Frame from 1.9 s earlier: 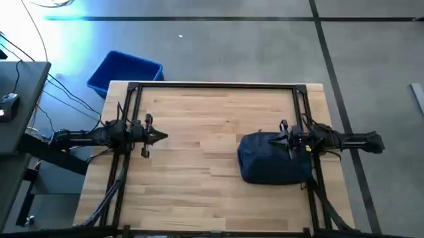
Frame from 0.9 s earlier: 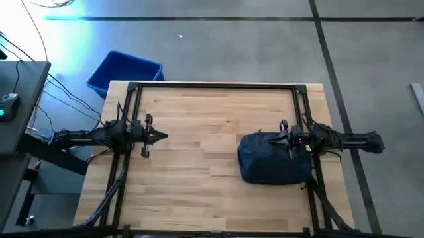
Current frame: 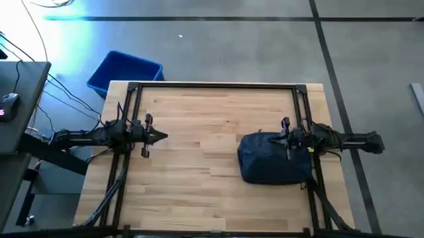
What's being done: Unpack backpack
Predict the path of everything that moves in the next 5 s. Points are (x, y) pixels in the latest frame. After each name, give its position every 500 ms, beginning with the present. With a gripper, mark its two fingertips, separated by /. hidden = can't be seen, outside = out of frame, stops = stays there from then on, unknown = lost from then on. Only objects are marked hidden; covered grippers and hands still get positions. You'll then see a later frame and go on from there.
dark blue zippered bag: (275, 158) (275, 158) (275, 158) (275, 158) (275, 158) (273, 154) (270, 150) (265, 143) (246, 132) (224, 136) (222, 139)
left gripper: (168, 136)/(168, 136) (168, 136)/(168, 136) (168, 135)/(168, 136) (163, 122)/(163, 123) (164, 123)/(164, 124) (163, 124)/(163, 125) (162, 124)/(162, 125) (164, 129)/(164, 130) (164, 136)/(164, 137) (199, 163)/(197, 167) (201, 165)/(200, 169)
right gripper: (268, 138)/(268, 139) (268, 130)/(268, 132) (270, 128)/(270, 130) (276, 121)/(276, 128) (261, 145)/(263, 153) (267, 153)/(265, 160) (272, 161)/(268, 167) (268, 157)/(266, 160) (240, 147)/(238, 149) (215, 153)/(213, 155) (216, 156)/(215, 158)

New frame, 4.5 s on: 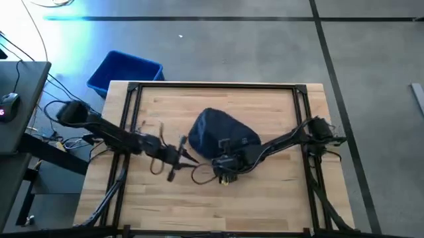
dark blue zippered bag: (224, 136) (222, 139) (220, 142) (219, 144) (219, 144) (217, 146) (215, 148) stops
left gripper: (199, 163)/(197, 167) (201, 165)/(200, 169) (203, 168)/(202, 171) (203, 171)/(203, 173) (198, 173)/(198, 174) (198, 170)/(199, 174) (202, 166)/(206, 172) (207, 165)/(211, 171) (210, 167)/(212, 170) stops
right gripper: (215, 153)/(213, 155) (216, 156)/(215, 158) (217, 159)/(216, 161) (219, 161)/(217, 163) (219, 162)/(217, 164) (216, 164)/(215, 166) (211, 165)/(210, 167) (209, 165)/(208, 167) (209, 164)/(207, 167) (215, 161)/(211, 167) (233, 162)/(227, 167)

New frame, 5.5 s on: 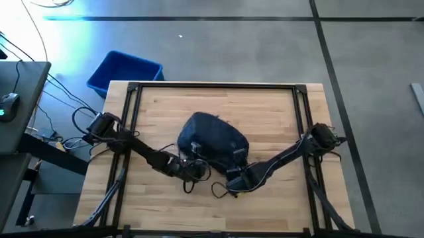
dark blue zippered bag: (213, 143) (244, 163) (248, 178) (246, 177) (247, 178) (248, 182) (244, 182) (240, 180) stops
left gripper: (209, 162)/(211, 165) (206, 143)/(206, 152) (206, 155)/(205, 165) (213, 154)/(211, 164) (220, 155)/(217, 165) (225, 159)/(221, 167) (222, 162)/(221, 167) (218, 163)/(218, 166) stops
right gripper: (229, 167)/(227, 169) (219, 180)/(218, 182) (213, 168)/(213, 171) (212, 158)/(212, 164) (217, 166)/(216, 171) (217, 167)/(216, 172) (214, 161)/(214, 167) (211, 158)/(213, 164) stops

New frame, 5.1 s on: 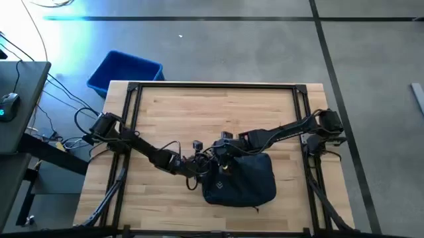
dark blue zippered bag: (239, 180) (239, 180) (239, 180) (239, 180) (239, 180) (239, 180) (239, 180) (238, 180) (233, 176) (227, 165) (227, 158)
left gripper: (217, 163)/(217, 165) (217, 163)/(217, 165) (217, 163)/(217, 165) (217, 163)/(217, 165) (217, 163)/(217, 165) (217, 163)/(217, 165) (217, 163)/(217, 165) (216, 163)/(216, 165) (211, 161)/(212, 163) (210, 151)/(210, 153) (208, 155)/(209, 157)
right gripper: (211, 159)/(215, 163) (212, 159)/(215, 163) (213, 161)/(215, 163) (212, 163)/(214, 165) (210, 165)/(211, 168) (208, 167)/(210, 169) (208, 167)/(209, 169) (217, 165)/(217, 167) (240, 165)/(239, 167) (262, 175)/(261, 180) (254, 166)/(252, 172)

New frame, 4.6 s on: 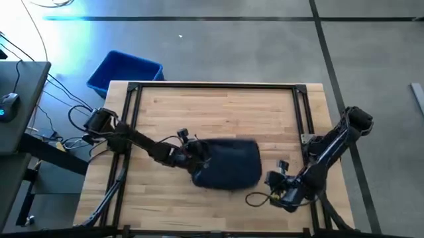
dark blue zippered bag: (226, 163) (227, 157) (226, 152) (216, 157) (212, 160) (196, 175) stops
left gripper: (209, 149)/(210, 151) (208, 156)/(209, 158) (204, 160)/(205, 163) (192, 145)/(195, 152) (199, 130)/(199, 137) (221, 139)/(220, 144) (221, 141)/(221, 146) (221, 143)/(220, 149) (226, 156)/(223, 161) (227, 169)/(223, 173) (227, 174)/(222, 178)
right gripper: (266, 177)/(265, 183) (251, 163)/(249, 170) (237, 155)/(235, 162) (233, 163)/(233, 170) (246, 150)/(244, 157) (238, 169)/(238, 176) (231, 179)/(231, 186) (224, 183)/(224, 190) (224, 181)/(223, 187) (224, 179)/(223, 184) (224, 179)/(223, 182)

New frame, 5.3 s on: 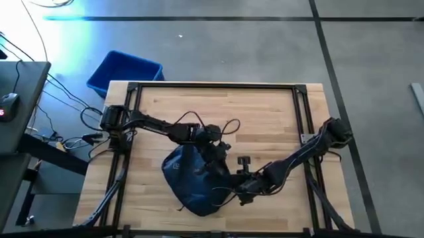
dark blue zippered bag: (197, 178) (197, 178) (199, 173) (202, 169) (203, 161) (200, 146) (195, 148) (187, 146) stops
left gripper: (228, 175)/(223, 178) (227, 177)/(225, 178) (227, 171)/(225, 172) (227, 164)/(225, 165) (225, 154)/(223, 156) (217, 136)/(215, 137) (204, 132)/(203, 134) (193, 137)/(193, 139) stops
right gripper: (224, 179)/(223, 181) (224, 179)/(223, 181) (227, 182)/(225, 185) (229, 184)/(228, 188) (231, 184)/(229, 189) (231, 171)/(229, 176) (236, 157)/(233, 163) (226, 141)/(225, 148) (220, 136)/(219, 142) (218, 137)/(218, 142) (221, 144)/(221, 149)

